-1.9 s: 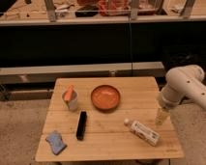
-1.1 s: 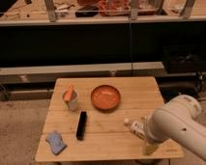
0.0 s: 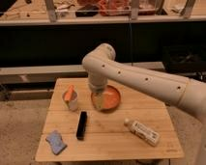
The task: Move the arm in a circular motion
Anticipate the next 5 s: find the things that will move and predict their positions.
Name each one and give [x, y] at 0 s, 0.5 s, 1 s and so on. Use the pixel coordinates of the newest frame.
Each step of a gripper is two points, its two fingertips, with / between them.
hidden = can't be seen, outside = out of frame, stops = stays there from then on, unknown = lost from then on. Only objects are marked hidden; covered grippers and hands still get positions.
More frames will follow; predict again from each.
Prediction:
robot's right gripper: [98, 110]/[92, 89] [106, 93]/[101, 76] [122, 90]/[118, 74] [131, 92]/[127, 77] [139, 97]/[137, 81] [151, 106]/[150, 89] [167, 128]/[167, 106] [166, 149]/[165, 120] [139, 144]/[136, 115] [112, 129]/[106, 103] [99, 106]/[92, 85]

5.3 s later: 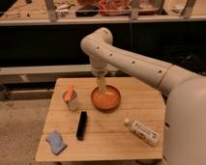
robot's right gripper: [102, 94]/[97, 76] [121, 90]/[117, 73] [129, 91]/[126, 75] [138, 95]/[136, 79] [147, 103]/[145, 86] [160, 121]/[160, 100] [157, 138]/[155, 113] [132, 137]/[128, 111] [111, 123]/[105, 100] [111, 99]/[105, 81] [127, 91]/[123, 75]

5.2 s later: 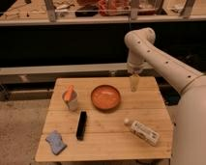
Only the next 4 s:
robot's right gripper: [132, 92]/[128, 76] [140, 98]/[137, 81] [149, 108]/[147, 90] [159, 129]/[156, 107] [150, 147]/[145, 119] [123, 139]/[117, 112] [103, 123]/[96, 101] [109, 106]/[103, 86] [129, 97]/[124, 80]

